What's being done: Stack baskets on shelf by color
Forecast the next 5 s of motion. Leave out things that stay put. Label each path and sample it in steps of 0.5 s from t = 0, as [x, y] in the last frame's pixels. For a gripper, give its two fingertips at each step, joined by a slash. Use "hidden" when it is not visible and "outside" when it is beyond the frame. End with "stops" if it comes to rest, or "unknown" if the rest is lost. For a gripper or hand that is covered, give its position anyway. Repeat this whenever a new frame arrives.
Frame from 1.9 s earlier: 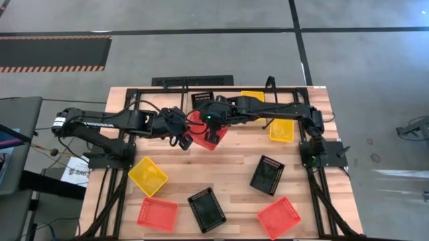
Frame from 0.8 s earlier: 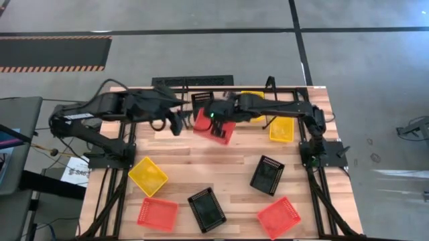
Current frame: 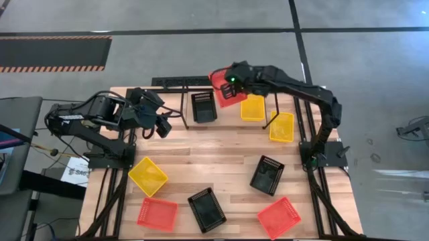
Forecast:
red plastic basket: [228, 88] [219, 98] [239, 93] [249, 92] [242, 97] [235, 102] [231, 104] [230, 103] [229, 103] [229, 105] [228, 107]
robot's right gripper: [236, 84]/[236, 84] [225, 97]/[225, 97] [243, 95]/[243, 95] [262, 91]/[262, 91] [241, 94]/[241, 94] [230, 104]/[230, 104] [235, 103]/[235, 103] [231, 101]/[231, 101] [234, 104]/[234, 104] [235, 102]/[235, 102] [236, 108]/[236, 108]

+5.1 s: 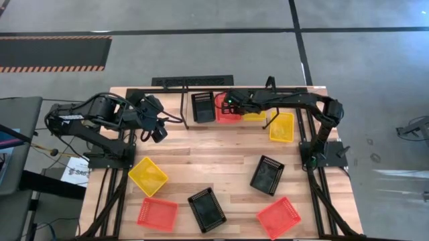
robot's right gripper: [234, 108]/[234, 108] [234, 107]/[234, 107] [234, 107]/[234, 107] [233, 106]/[235, 106] [232, 104]/[233, 104] [231, 111]/[231, 111] [232, 107]/[232, 107] [227, 107]/[230, 107] [226, 106]/[229, 106] [227, 96]/[231, 95] [236, 100]/[240, 98]

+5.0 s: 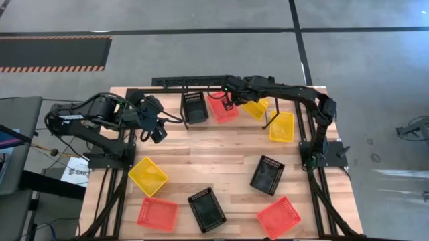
yellow plastic basket: [253, 104] [253, 104] [253, 105] [253, 105] [252, 106] [251, 107] [249, 105] [243, 105] stops
robot's right gripper: [236, 100]/[240, 98] [243, 95]/[246, 92] [248, 100]/[254, 92] [252, 101]/[258, 94] [257, 99]/[259, 96] [262, 96]/[262, 96] [253, 96]/[254, 96] [253, 104]/[254, 104] [251, 107]/[252, 107] [257, 103]/[258, 103] [253, 105]/[253, 105]

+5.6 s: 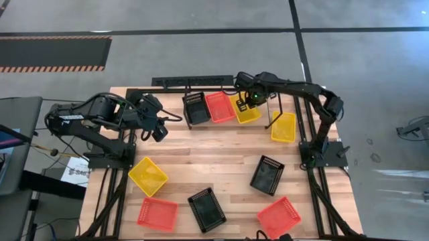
robot's left gripper: [161, 108]/[167, 117] [161, 108]/[167, 117] [161, 107]/[167, 116] [161, 106]/[167, 115] [161, 107]/[167, 116] [164, 117]/[168, 126] [167, 121]/[172, 130] [167, 123]/[172, 132] [167, 123]/[171, 132] [166, 134]/[170, 143] [170, 154]/[175, 163]
robot's right gripper: [252, 106]/[256, 104] [248, 97]/[253, 95] [250, 94]/[255, 90] [254, 116]/[258, 112] [249, 148]/[253, 144] [244, 176]/[249, 172] [242, 181]/[246, 178] [235, 127]/[236, 127] [240, 132]/[240, 132] [243, 169]/[243, 169] [243, 171]/[243, 171]

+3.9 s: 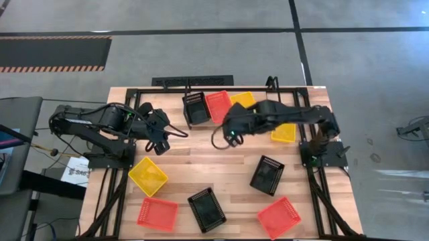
yellow plastic basket: [148, 177] [148, 177] [148, 177] [148, 177] [148, 177] [148, 177] [148, 177] [148, 177] [152, 175] [170, 164] [187, 153]
robot's left gripper: [167, 123]/[171, 132] [167, 130]/[170, 139] [168, 151]/[173, 160] [166, 159]/[166, 168] [166, 160]/[165, 168] [157, 163]/[154, 170] [157, 163]/[153, 168] [159, 163]/[155, 169] [156, 165]/[155, 167] [179, 152]/[179, 152] [197, 135]/[197, 135]
robot's right gripper: [239, 125]/[239, 125] [243, 164]/[243, 164] [243, 172]/[243, 172] [243, 173]/[243, 172] [243, 173]/[243, 173] [240, 167]/[240, 166] [238, 165]/[238, 165] [237, 166]/[237, 166] [238, 168]/[238, 168] [236, 168]/[236, 167] [229, 140]/[229, 140]

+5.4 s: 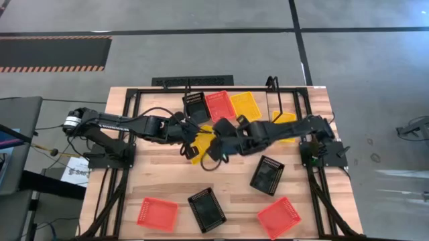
yellow plastic basket: [202, 144] [201, 141] [200, 138] [201, 140] [202, 143] [203, 141] [204, 145] [219, 149] [234, 97] [244, 88] [250, 97]
robot's left gripper: [197, 135]/[197, 135] [197, 129]/[197, 129] [195, 129]/[195, 129] [201, 130]/[201, 130] [199, 134]/[199, 134] [200, 135]/[200, 135] [201, 134]/[202, 137] [198, 134]/[199, 141] [174, 134]/[175, 142] [156, 132]/[159, 138] [162, 135]/[164, 141]
robot's right gripper: [216, 134]/[218, 132] [210, 138]/[216, 131] [212, 134]/[217, 127] [208, 137]/[213, 130] [209, 141]/[214, 134] [217, 137]/[218, 137] [218, 139]/[218, 139] [230, 131]/[230, 131] [250, 88]/[250, 88] [267, 74]/[267, 74] [264, 101]/[264, 101]

